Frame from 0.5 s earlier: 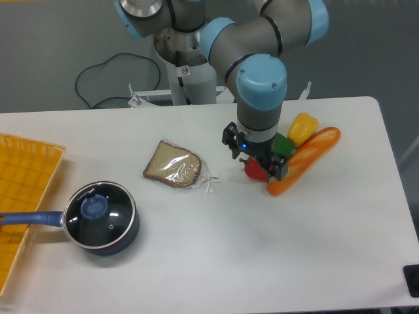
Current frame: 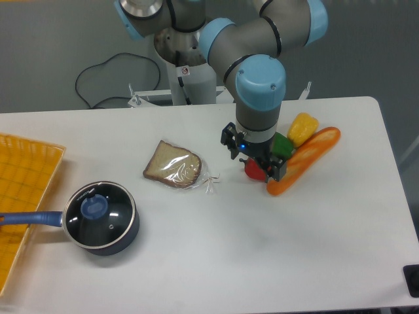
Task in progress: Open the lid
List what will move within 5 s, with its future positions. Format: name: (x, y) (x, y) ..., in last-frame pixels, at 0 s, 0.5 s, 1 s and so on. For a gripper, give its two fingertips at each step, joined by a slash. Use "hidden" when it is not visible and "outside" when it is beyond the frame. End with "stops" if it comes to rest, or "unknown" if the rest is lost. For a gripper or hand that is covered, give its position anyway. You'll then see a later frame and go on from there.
gripper: (268, 179)/(237, 157) (264, 179)/(233, 157) (255, 171)/(226, 150) (229, 165)/(197, 147) (197, 156)/(164, 140) (163, 151)/(131, 136) (142, 162)/(109, 148) (133, 174)/(102, 159) (130, 185)/(98, 171) (120, 191)/(88, 177) (112, 200)/(80, 186)

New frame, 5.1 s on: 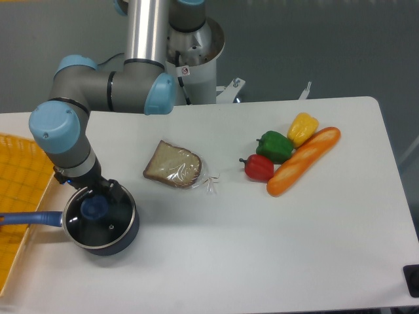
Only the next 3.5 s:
glass pot lid with blue knob: (99, 215) (99, 215) (99, 215) (99, 215) (99, 215) (100, 214) (101, 212) (109, 208)
gripper: (112, 200)/(80, 186) (112, 206)/(80, 193) (113, 210)/(80, 196) (112, 213)/(80, 200) (110, 213)/(84, 202) (106, 211)/(90, 205) (105, 208)/(89, 203) (116, 202)/(100, 197)

